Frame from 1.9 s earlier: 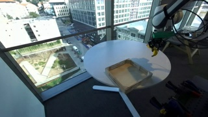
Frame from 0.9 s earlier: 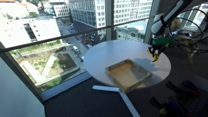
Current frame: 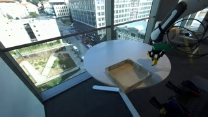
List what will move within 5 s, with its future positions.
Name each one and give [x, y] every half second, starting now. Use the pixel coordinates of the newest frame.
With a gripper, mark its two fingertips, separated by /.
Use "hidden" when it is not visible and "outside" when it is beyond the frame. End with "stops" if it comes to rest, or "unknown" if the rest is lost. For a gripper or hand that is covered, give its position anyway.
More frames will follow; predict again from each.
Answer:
yellow banana: [154, 60] [154, 62] [155, 63] [157, 65] stops
gripper: [157, 61]/[153, 61] [158, 62]/[153, 62] [158, 63]/[154, 63] [160, 63]/[152, 63] [161, 62]/[151, 63] [160, 61]/[150, 62] [159, 59]/[149, 60] [158, 57]/[148, 58] [157, 56]/[147, 56] [156, 54]/[146, 54] [154, 51]/[144, 52]

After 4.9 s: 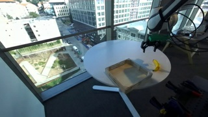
gripper: [154, 51]/[144, 52] [151, 50]/[141, 51] [149, 48]/[139, 49] [148, 47]/[138, 48] [147, 46]/[137, 47] [144, 45]/[135, 46] [142, 44]/[132, 46] [142, 42]/[132, 44] [143, 40]/[133, 41] [145, 39]/[134, 41] [147, 39]/[136, 41]

